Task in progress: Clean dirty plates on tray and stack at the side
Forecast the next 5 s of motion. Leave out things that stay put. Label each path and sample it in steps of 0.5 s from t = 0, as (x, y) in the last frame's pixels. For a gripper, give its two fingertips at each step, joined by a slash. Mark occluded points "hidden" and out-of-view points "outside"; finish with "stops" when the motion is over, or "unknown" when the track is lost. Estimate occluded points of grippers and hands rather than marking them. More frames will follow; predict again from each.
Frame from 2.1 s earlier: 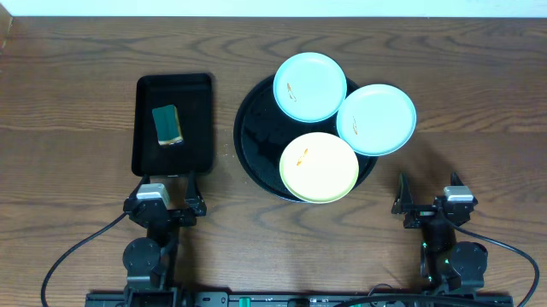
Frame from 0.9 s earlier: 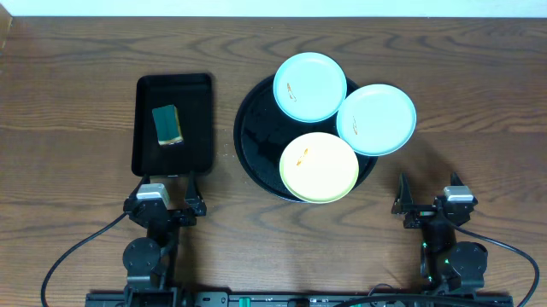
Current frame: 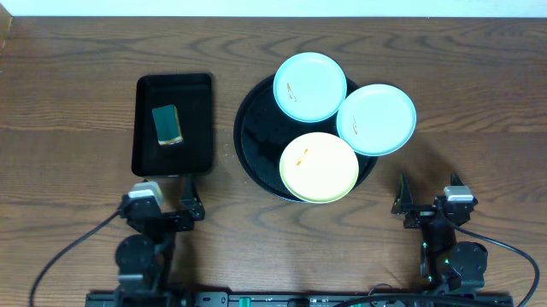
green and yellow sponge: (168, 125) (168, 125) (168, 125) (168, 125) (168, 125) (169, 123) (171, 121) (164, 111) (157, 101) (157, 94) (162, 94)
robot's left gripper: (149, 181)/(190, 176) (117, 103)/(170, 101) (130, 122)/(171, 114) (152, 135)/(183, 126) (161, 140)/(184, 134) (162, 131)/(183, 125) (172, 120)/(174, 120) (149, 79)/(151, 79) (148, 87)/(150, 86) (157, 89)/(159, 89) (162, 90)/(164, 90)
robot's right gripper: (402, 174)/(449, 174) (402, 174)/(449, 174) (402, 175)/(449, 174) (402, 175)/(449, 174) (402, 175)/(449, 174) (402, 175)/(448, 174) (402, 175)/(449, 174) (402, 175)/(449, 174) (402, 175)/(449, 174) (396, 178)/(442, 174) (397, 143)/(444, 144)

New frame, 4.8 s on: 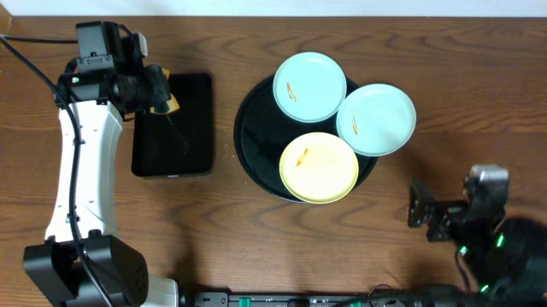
green and yellow sponge: (161, 91) (164, 96) (165, 98) (166, 98) (166, 98) (166, 98) (166, 98) (166, 99) (168, 101) (169, 97) (173, 80)
yellow plate: (319, 167) (319, 167) (319, 167) (319, 167) (319, 167) (319, 167) (318, 167) (316, 167) (316, 162) (323, 137) (326, 137)
robot's left gripper: (161, 89)/(162, 88) (163, 93)/(165, 93) (164, 95)/(166, 95) (165, 95)/(166, 95) (164, 95)/(166, 95) (164, 95)/(166, 95) (164, 95)/(166, 95) (165, 96)/(167, 95) (166, 99)/(168, 99) (168, 99)/(170, 98) (172, 73)/(174, 73)
robot's right gripper: (410, 178)/(460, 177) (369, 146)/(397, 152) (350, 153)/(369, 155) (348, 165)/(362, 166) (353, 170)/(360, 170) (353, 170)/(357, 171) (354, 170)/(355, 170) (353, 170)/(355, 170) (349, 151)/(349, 151) (361, 124)/(361, 124) (363, 133)/(363, 133)

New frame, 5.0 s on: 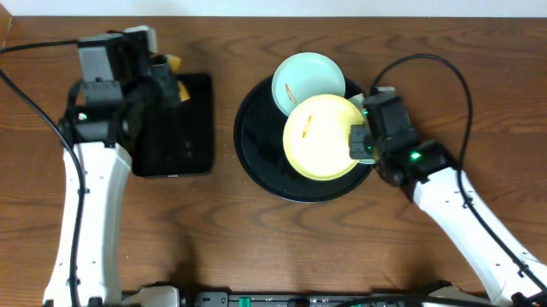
green and yellow sponge: (173, 80) (238, 115) (291, 145) (292, 152) (292, 159) (293, 159) (294, 160) (296, 157) (297, 154) (299, 150) (302, 147)
yellow plate: (326, 137) (320, 151) (315, 163) stops
robot's left gripper: (172, 73)/(174, 73) (265, 94)/(267, 94) (290, 141)/(292, 142) (296, 152)/(298, 153) (296, 154)/(297, 155) (295, 161)/(297, 162) (297, 158)/(299, 159) (299, 155)/(301, 156) (301, 150)/(302, 151) (303, 146)/(304, 147) (307, 139)/(308, 140)
robot's right gripper: (363, 133)/(363, 133) (352, 156)/(352, 156) (353, 155)/(353, 155) (352, 155)/(352, 155) (347, 161)/(347, 161) stops

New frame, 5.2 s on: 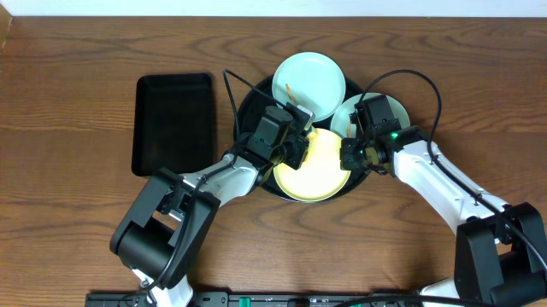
green and yellow sponge: (302, 146) (303, 144) (304, 141) (300, 143) (271, 128) (227, 117) (187, 123) (184, 128) (185, 129) stops
yellow plate: (312, 165) (312, 164) (312, 164) (312, 164) (312, 165) (314, 143) (317, 103) (302, 110) (393, 78) (460, 111) (458, 118)
robot's left gripper: (307, 139)/(309, 139) (309, 129)/(310, 130) (308, 129)/(310, 130) (304, 137)/(305, 138) (277, 103)/(279, 103) (206, 110)/(208, 110) (179, 121)/(181, 120) (184, 125)/(186, 124) stops
robot's right gripper: (348, 159)/(348, 159) (348, 158)/(348, 158) (347, 158)/(347, 158) (348, 158)/(348, 158) (348, 158)/(348, 158) (355, 145)/(355, 145) (346, 100)/(346, 100) (319, 99)/(319, 99) (433, 78)/(433, 78) (502, 128)/(502, 128) (473, 129)/(492, 149)

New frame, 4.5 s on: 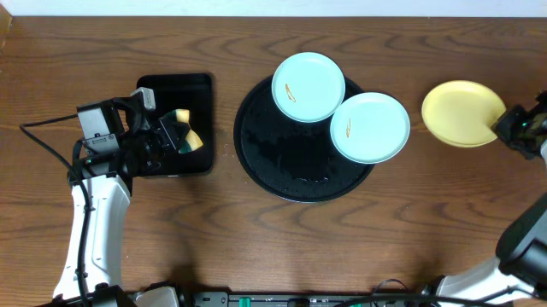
green and yellow sponge: (185, 130) (185, 132) (186, 137) (186, 141) (186, 141) (186, 141) (185, 133) (213, 125) (290, 135) (308, 157) (311, 161)
yellow plate: (464, 113) (457, 119) (453, 122) stops
light blue plate: (370, 128) (370, 128) (370, 128) (370, 128) (370, 128) (368, 131) (359, 135) (344, 139) (329, 157) stops
robot's left gripper: (184, 127)/(186, 127) (184, 129)/(186, 128) (187, 137)/(188, 137) (187, 138)/(188, 137) (187, 138)/(188, 137) (187, 138)/(188, 137) (186, 136)/(188, 135) (200, 109)/(202, 109) (291, 126)/(293, 127) (313, 152)/(314, 153) (314, 158)/(315, 159)
robot's right gripper: (500, 130)/(500, 130) (473, 127)/(492, 146) (395, 116)/(433, 120) (399, 134)/(413, 135) (400, 130)/(410, 131) (398, 132)/(404, 132) (412, 120)/(412, 120) (377, 135)/(377, 135) (366, 152)/(366, 152) stops

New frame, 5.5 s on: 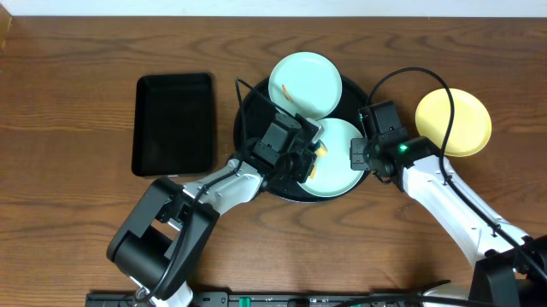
green and yellow sponge: (313, 160) (311, 153) (317, 139) (285, 124) (231, 105) (214, 126) (197, 148) stops
light blue plate: (328, 158) (328, 157) (329, 156) (334, 147) (343, 132) (330, 115) (318, 98) (459, 90) (452, 120) stops
robot's left gripper: (316, 155)/(317, 156) (314, 147)/(315, 147) (319, 135)/(321, 136) (318, 100)/(320, 101) (227, 100)/(229, 100) (193, 142)/(195, 141) (196, 143)/(198, 143) stops
robot's right gripper: (364, 152)/(364, 152) (364, 152)/(364, 152) (365, 152)/(365, 152) (364, 152)/(364, 152) (382, 125)/(382, 125) (369, 110)/(369, 110) (351, 109)/(351, 109) (499, 113)/(499, 113) (483, 111)/(510, 139) (375, 66)/(413, 52) (321, 74)/(336, 63)

